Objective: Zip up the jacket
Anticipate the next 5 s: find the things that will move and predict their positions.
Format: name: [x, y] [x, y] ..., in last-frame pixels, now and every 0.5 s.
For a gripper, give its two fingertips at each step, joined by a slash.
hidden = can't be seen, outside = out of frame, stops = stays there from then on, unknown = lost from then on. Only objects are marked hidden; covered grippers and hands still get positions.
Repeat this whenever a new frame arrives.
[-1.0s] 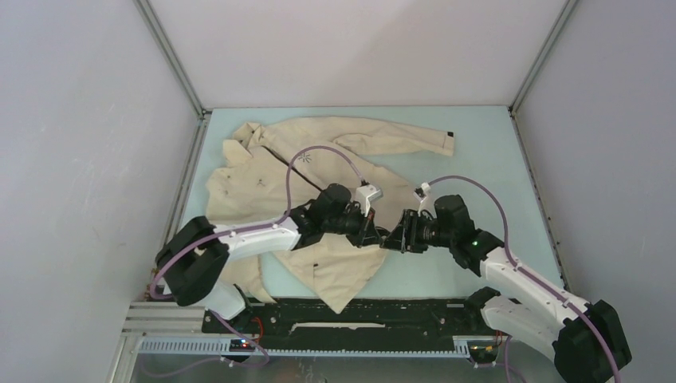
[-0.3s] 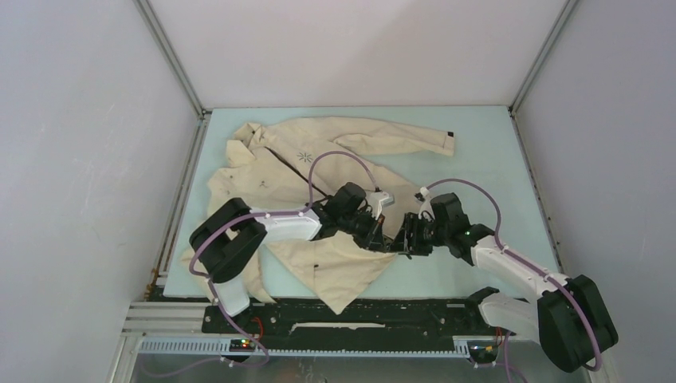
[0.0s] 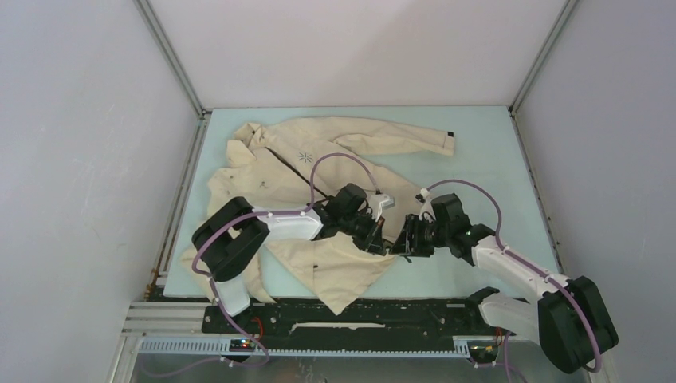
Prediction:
robot's left gripper: [385, 254]/[385, 254] [386, 254]/[386, 254] [387, 253]/[387, 253] [387, 253]/[387, 253] [387, 254]/[387, 254] [387, 254]/[387, 254] [377, 242]/[384, 250] [375, 237]/[383, 244] [376, 239]/[383, 243] [384, 239]/[384, 239] [384, 239]/[384, 239]
robot's right gripper: [390, 251]/[399, 253] [389, 250]/[395, 251] [391, 230]/[396, 233] [404, 248]/[408, 252] [394, 250]/[396, 251] stops

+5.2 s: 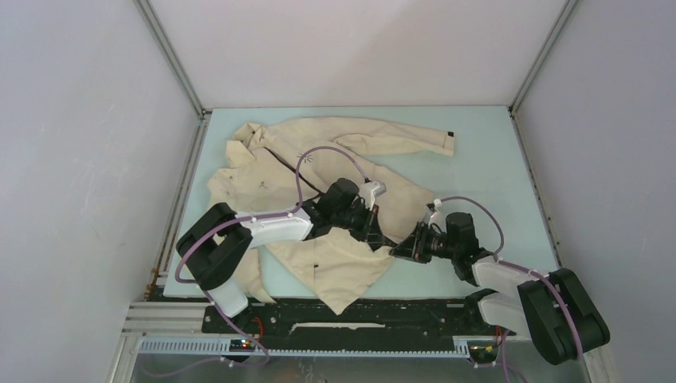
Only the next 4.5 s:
robot's left gripper: [384, 239]/[384, 239] [382, 238]/[382, 238] [360, 227]/[360, 227] [309, 197]/[309, 197] [267, 162]/[267, 162] [238, 141]/[238, 141] [230, 121]/[230, 121] [211, 121]/[225, 117] [276, 141]/[302, 141] [225, 127]/[256, 140]
robot's right gripper: [390, 252]/[392, 253] [394, 251]/[394, 251] [399, 252]/[399, 252] [401, 255]/[401, 255] [403, 254]/[403, 254] [404, 246]/[404, 246] [410, 247]/[410, 247] [407, 247]/[414, 250] [430, 212]/[453, 216] [496, 179]/[532, 181]

